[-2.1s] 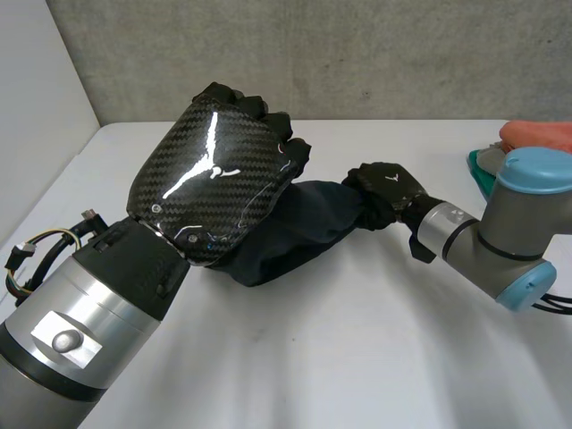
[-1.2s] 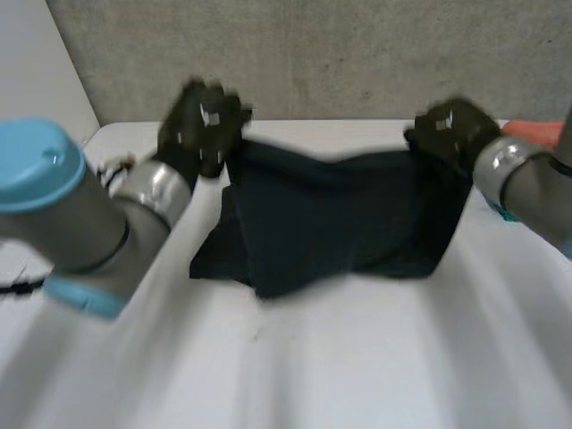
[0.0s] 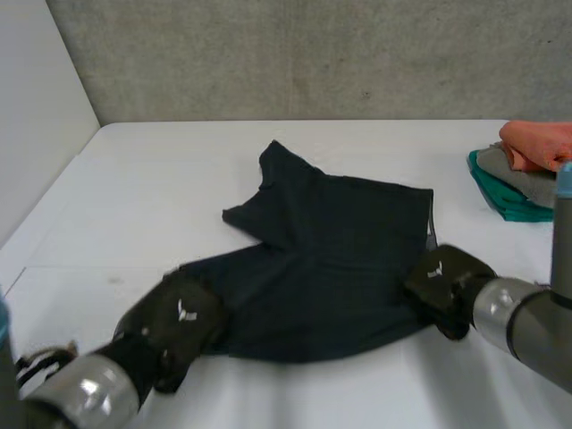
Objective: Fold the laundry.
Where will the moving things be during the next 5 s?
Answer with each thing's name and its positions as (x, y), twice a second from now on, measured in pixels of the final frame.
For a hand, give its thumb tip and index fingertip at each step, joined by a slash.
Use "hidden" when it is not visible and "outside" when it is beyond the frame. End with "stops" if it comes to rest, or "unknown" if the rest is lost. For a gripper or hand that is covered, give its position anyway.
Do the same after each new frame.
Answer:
dark navy shorts: (317, 268) (320, 308) (320, 308) (320, 308) (320, 307) (320, 306) (320, 305) (320, 304) (320, 303) (326, 259) (349, 248)
left robot hand: (202, 350)/(223, 326) (207, 369)/(229, 332) (207, 269)/(244, 208) (228, 261)/(248, 227) (230, 255)/(244, 234) (230, 253)/(242, 233) (219, 292)/(238, 269) (220, 386)/(252, 350) (218, 383)/(243, 358) (233, 207)/(246, 181) (233, 208)/(249, 163)
right robot hand: (419, 310)/(408, 290) (437, 359)/(426, 338) (435, 336)/(424, 316) (435, 339)/(424, 320) (436, 336)/(424, 316) (434, 333)/(424, 313) (434, 326)/(423, 306) (433, 321)/(421, 301) (432, 318)/(420, 298) (433, 246)/(421, 225) (462, 235)/(449, 215)

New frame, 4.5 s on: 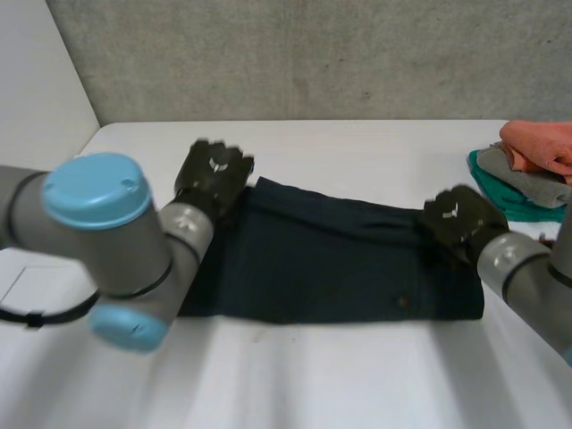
dark navy shorts: (326, 259) (349, 248) (371, 237) (382, 228) (349, 231) (335, 232) (335, 236) (335, 238) (334, 237) (333, 237) (331, 221)
left robot hand: (233, 207)/(246, 181) (233, 208)/(249, 163) (233, 209)/(253, 144) (234, 205)/(255, 123) (237, 182)/(254, 95) (287, 187)/(309, 120) (309, 234)/(330, 181) (300, 253)/(329, 189) (295, 243)/(343, 160) (295, 253)/(352, 163) (292, 255)/(349, 168)
right robot hand: (433, 246)/(421, 225) (462, 235)/(449, 215) (491, 225)/(478, 205) (494, 214)/(478, 189) (395, 203)/(365, 152) (377, 209)/(354, 144) (383, 237)/(366, 183) (383, 259)/(365, 201) (394, 270)/(375, 193) (359, 272)/(339, 217) (345, 240)/(329, 203)

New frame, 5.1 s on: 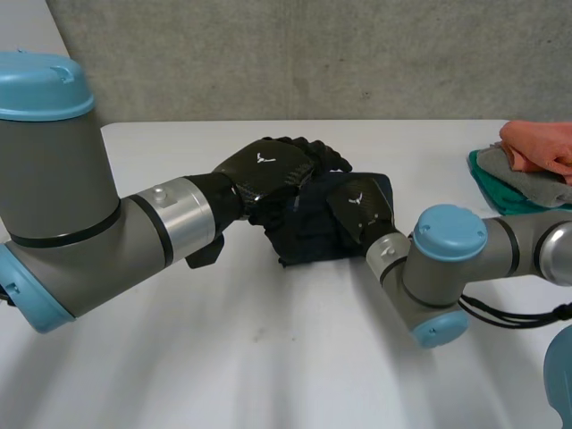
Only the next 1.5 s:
dark navy shorts: (331, 217) (401, 164) (472, 142) (542, 128)
left robot hand: (291, 255)/(349, 169) (297, 236)/(352, 138) (305, 236)/(361, 134) (314, 240)/(372, 137)
right robot hand: (344, 232)/(329, 198) (415, 162)/(405, 121) outside outside

